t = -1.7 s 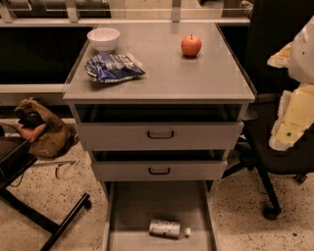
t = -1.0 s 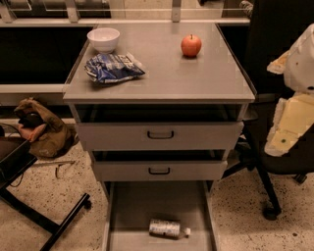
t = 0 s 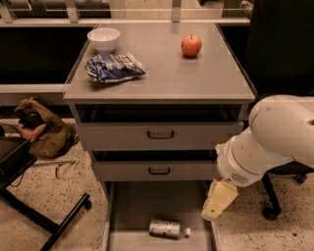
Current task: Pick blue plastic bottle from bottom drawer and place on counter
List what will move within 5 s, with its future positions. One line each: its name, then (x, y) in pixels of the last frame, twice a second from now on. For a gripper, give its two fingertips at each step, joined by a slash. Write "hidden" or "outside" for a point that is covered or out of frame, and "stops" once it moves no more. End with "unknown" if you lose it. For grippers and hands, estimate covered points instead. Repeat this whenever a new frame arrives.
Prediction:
robot gripper: (206, 217)/(216, 148) (204, 217)/(215, 148) (188, 224)/(202, 160) (168, 233)/(184, 176) (161, 231)/(179, 178) (157, 226)/(177, 176) (151, 224)/(172, 180) (146, 224)/(169, 185) (147, 229)/(172, 193) (149, 233)/(174, 199) (151, 237)/(176, 205)

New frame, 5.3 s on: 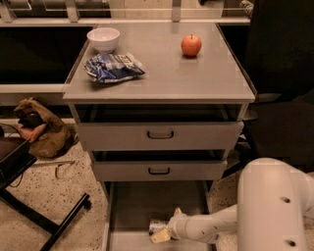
clear plastic bottle with blue label: (168, 229) (168, 229) (168, 229) (168, 229) (167, 229) (168, 229) (169, 228) (169, 227) (169, 225) (168, 223) (168, 203)
robot gripper: (153, 240)/(177, 209) (152, 239)/(176, 212) (151, 239)/(174, 215) (150, 235)/(171, 213) (151, 230)/(166, 216) (151, 231)/(167, 215) (152, 236)/(174, 213) (152, 230)/(169, 213) (152, 226)/(167, 211) (153, 222)/(165, 209) (153, 201)/(164, 190)

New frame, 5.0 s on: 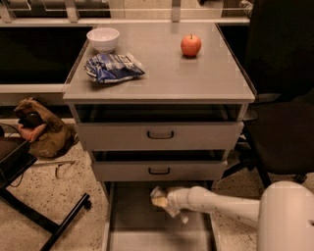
clear plastic bottle with blue label: (168, 203) (171, 194) (180, 196) (201, 215) (207, 214) (207, 198) (209, 167) (214, 144) (212, 124) (207, 103) (197, 82)
robot gripper: (153, 201)/(164, 190) (155, 191)/(167, 180) (164, 191)/(176, 180) (183, 209)/(194, 198) (190, 208)/(201, 197) (190, 191)/(201, 180) (188, 159)/(200, 147) (191, 136)/(205, 122) (187, 116)/(202, 102) (182, 96)/(197, 81) (173, 76)/(187, 61)

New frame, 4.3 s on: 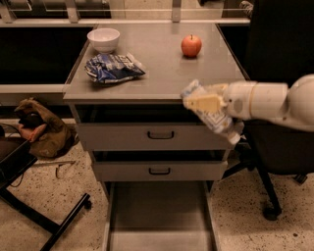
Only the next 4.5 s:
clear plastic bottle with blue label: (210, 110) (200, 89) (190, 67) (184, 59) (186, 69) (187, 72) (188, 73) stops
robot gripper: (185, 103)/(200, 88) (176, 83)/(190, 68) (167, 63)/(181, 48) (161, 56)/(174, 41) (162, 66)/(175, 51) (164, 69)/(176, 53) (164, 70)/(177, 54) (164, 70)/(177, 55) (165, 70)/(178, 54) (166, 70)/(180, 53)

